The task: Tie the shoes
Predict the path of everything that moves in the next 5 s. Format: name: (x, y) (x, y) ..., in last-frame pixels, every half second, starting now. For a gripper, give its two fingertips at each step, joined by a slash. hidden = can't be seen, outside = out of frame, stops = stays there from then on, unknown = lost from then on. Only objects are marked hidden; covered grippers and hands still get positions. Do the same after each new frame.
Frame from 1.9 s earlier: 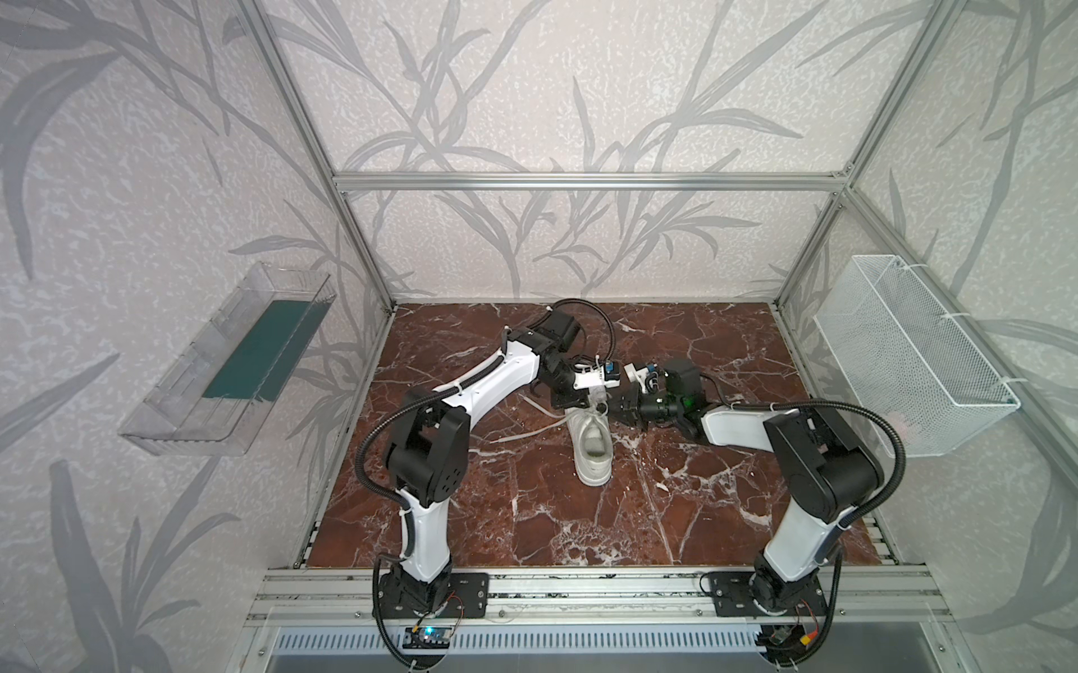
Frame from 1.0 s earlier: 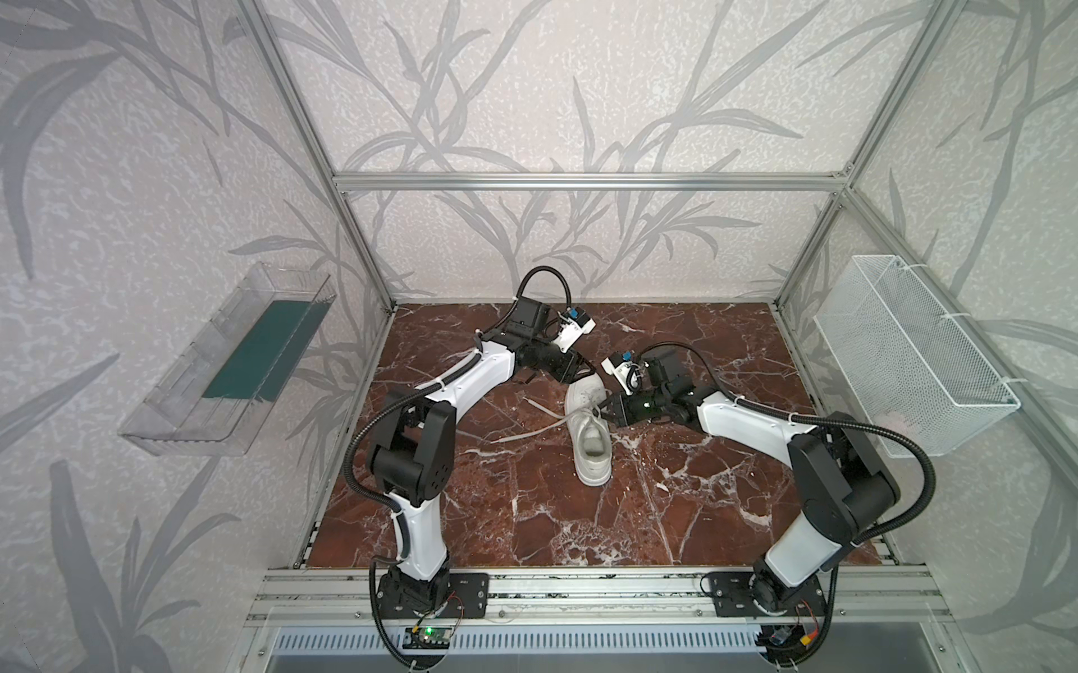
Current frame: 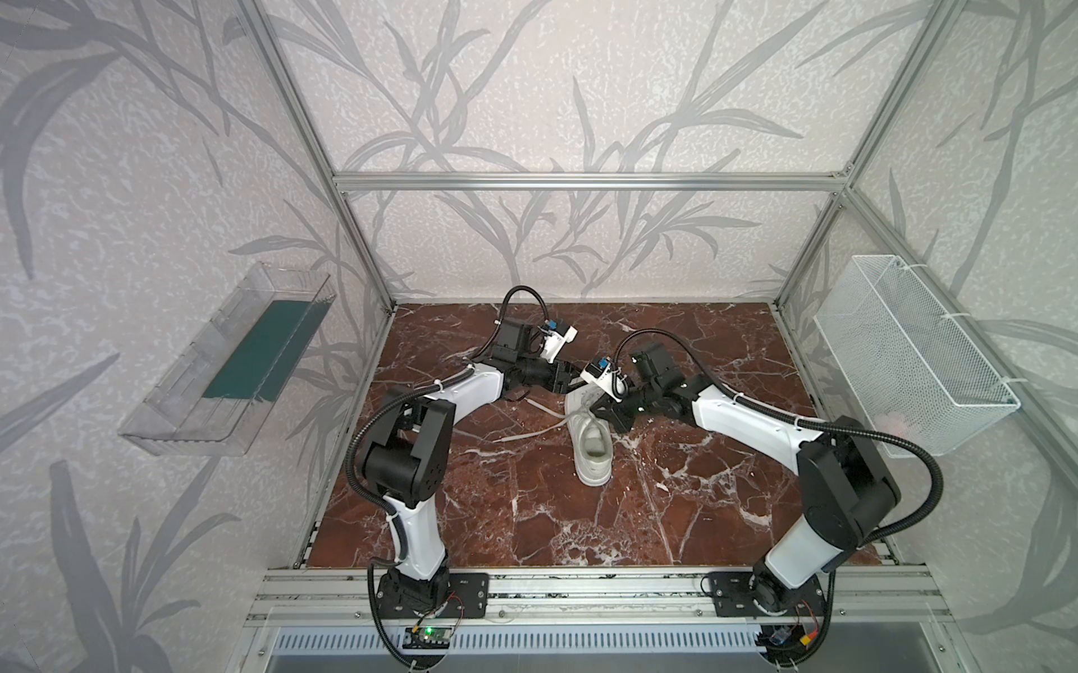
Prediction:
robot's left gripper: (581, 373)/(591, 379) (571, 366)/(581, 372) (582, 377)/(591, 383) (591, 379)/(597, 386) (596, 383)/(600, 390) (598, 392)/(602, 400) (604, 399)/(605, 402) (604, 394)/(605, 396) (604, 391)/(604, 391) (604, 387)/(607, 392) (605, 394)/(609, 399)

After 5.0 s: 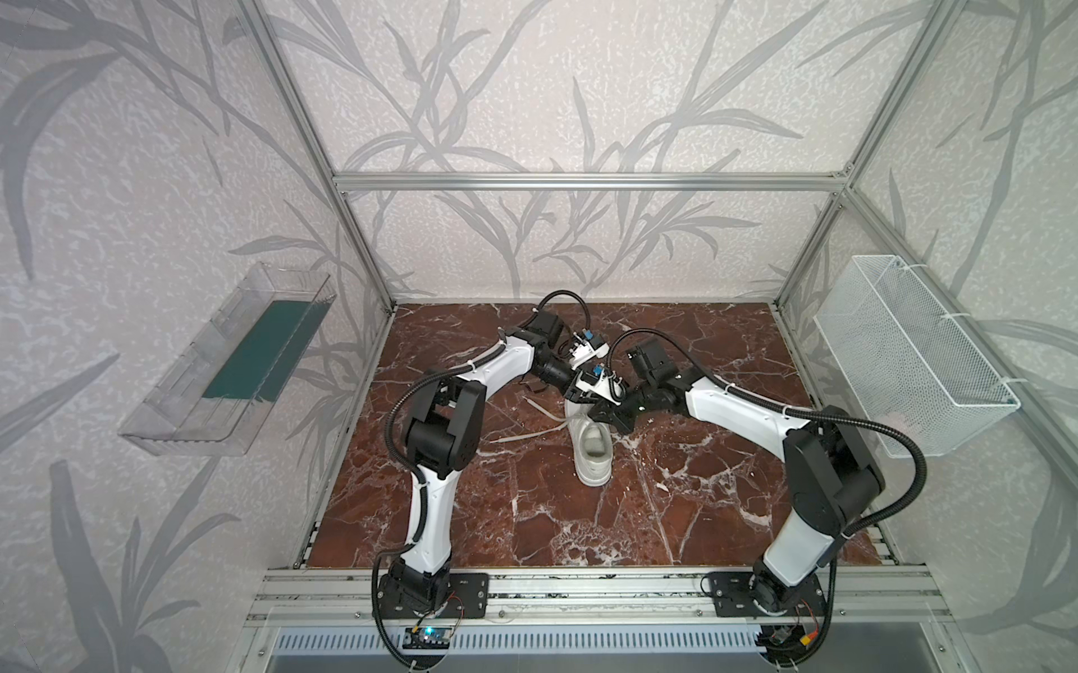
white shoelace: (568, 416) (568, 416) (568, 416) (571, 416) (577, 415) (582, 414) (589, 414) (593, 416) stops
robot's left gripper: (605, 394)/(609, 400) (608, 393)/(608, 393) (601, 393)/(601, 393) (597, 382)/(597, 382) (591, 383)/(591, 383) (584, 377)/(584, 377) (576, 371)/(576, 371) (567, 377)/(567, 377) (560, 376)/(560, 376) stops
robot's right gripper: (588, 419)/(588, 419) (588, 419)/(588, 419) (591, 421)/(591, 421) (602, 415)/(602, 415) (606, 403)/(606, 403) (622, 407)/(622, 407) (641, 412)/(641, 412) (651, 425)/(651, 425) (657, 429)/(657, 429) stops

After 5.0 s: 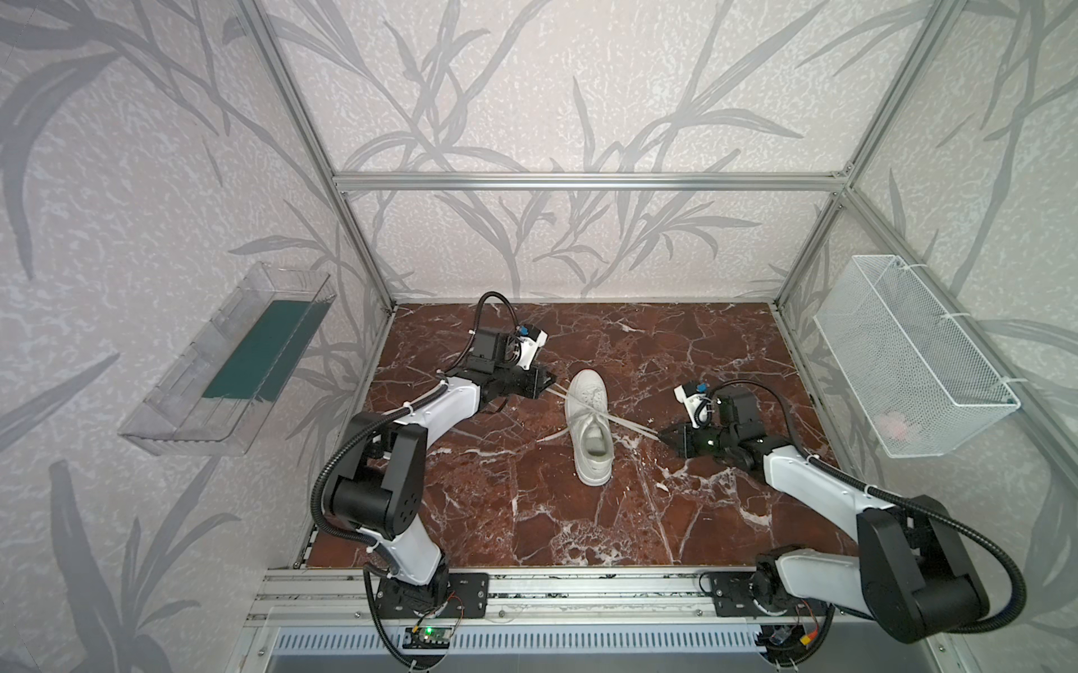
robot's left gripper: (553, 377)/(553, 377) (552, 382)/(552, 382) (550, 384)/(550, 384) (542, 375)/(561, 380) (525, 372)/(552, 378) (526, 402)/(547, 425) (533, 429)/(543, 451) (544, 427)/(551, 445) (547, 435)/(552, 446) stops
robot's right gripper: (661, 435)/(661, 435) (662, 436)/(662, 436) (661, 435)/(661, 435) (652, 432)/(663, 431) (669, 430)/(683, 432) (663, 411)/(676, 413) (623, 389)/(636, 383) stops

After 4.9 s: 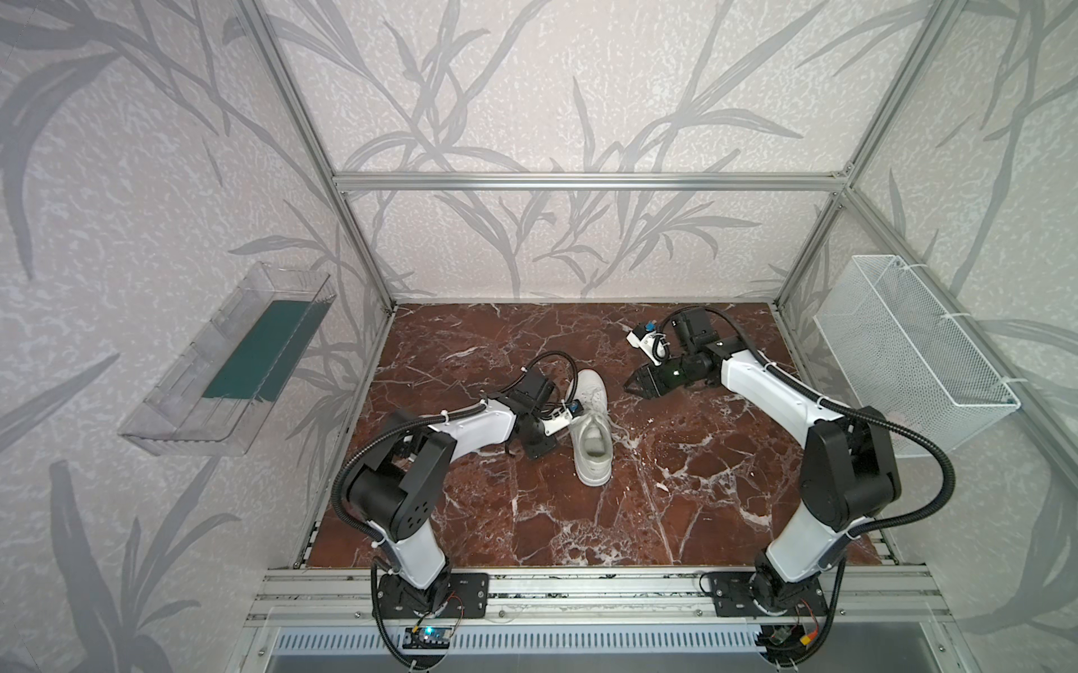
robot's left gripper: (550, 441)/(551, 442) (550, 437)/(550, 437) (552, 432)/(552, 432) (551, 448)/(551, 448) (553, 450)/(553, 450) (556, 458)/(557, 458) (557, 464)/(557, 464) (556, 462)/(556, 462) (554, 459)/(554, 459) (552, 445)/(552, 445) (553, 430)/(553, 430)
robot's right gripper: (624, 389)/(634, 383) (601, 394)/(610, 386) (588, 393)/(597, 385) (575, 403)/(583, 394) (573, 419)/(579, 410) (572, 416)/(578, 408) (572, 416)/(577, 409) (572, 419)/(576, 413) stops

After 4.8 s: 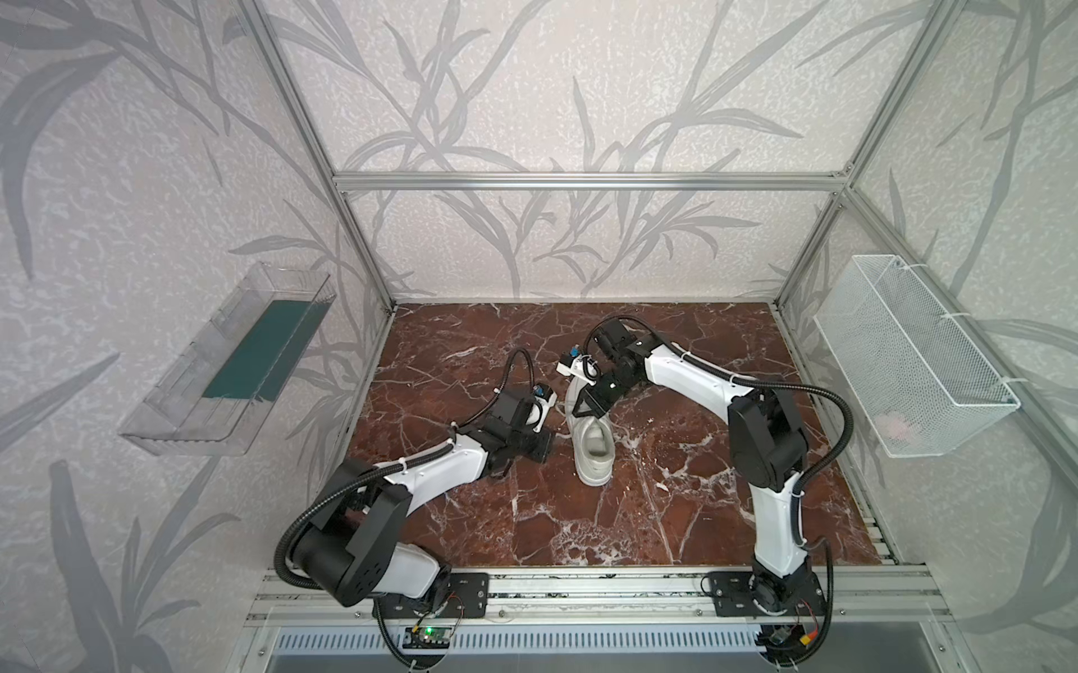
robot's left gripper: (552, 437)/(552, 437) (553, 419)/(553, 419) (564, 390)/(564, 390) (571, 381)/(571, 381) (574, 372)/(574, 372) (575, 373)/(575, 373) (579, 370)/(579, 370) (584, 370)/(584, 370) (588, 370)/(588, 370) (577, 362)/(588, 371) (561, 391)/(574, 398)
robot's right gripper: (573, 415)/(573, 415) (572, 417)/(572, 417) (572, 419)/(574, 416) (577, 403)/(589, 392) (580, 393)/(592, 386) (571, 414)/(581, 408) (582, 402)/(593, 395) (590, 386)/(599, 382) (585, 384)/(592, 380) (592, 382)/(592, 382) (598, 383)/(598, 383)

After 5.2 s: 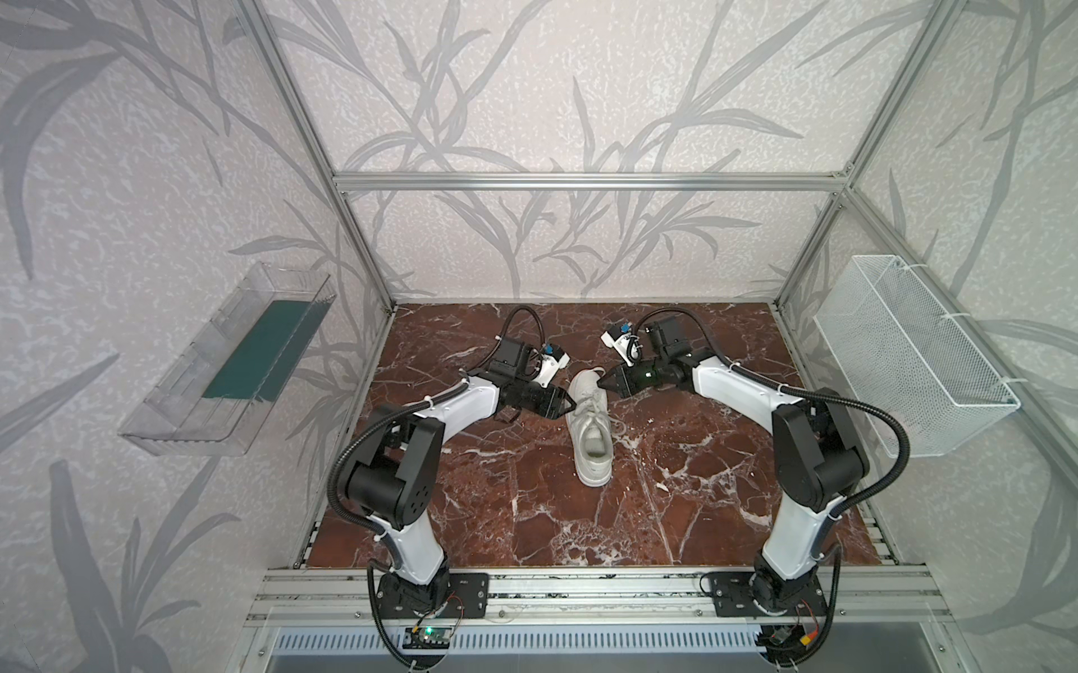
robot's left gripper: (563, 401)/(577, 407) (573, 409)/(580, 410) (572, 403)/(572, 403) (559, 401)/(559, 401) (549, 407)/(549, 407) (546, 411)/(546, 412) (545, 413)/(545, 413) (545, 416)/(545, 416) (546, 414)/(552, 418) (535, 409)/(552, 418) (518, 389)/(542, 397)
robot's right gripper: (599, 384)/(599, 384) (600, 386)/(600, 386) (603, 388)/(603, 388) (615, 396)/(615, 396) (632, 392)/(632, 392) (642, 395)/(642, 395) (638, 400)/(638, 400) (635, 406)/(635, 406) (628, 408)/(637, 408) (638, 401)/(654, 403) (655, 397)/(687, 393)

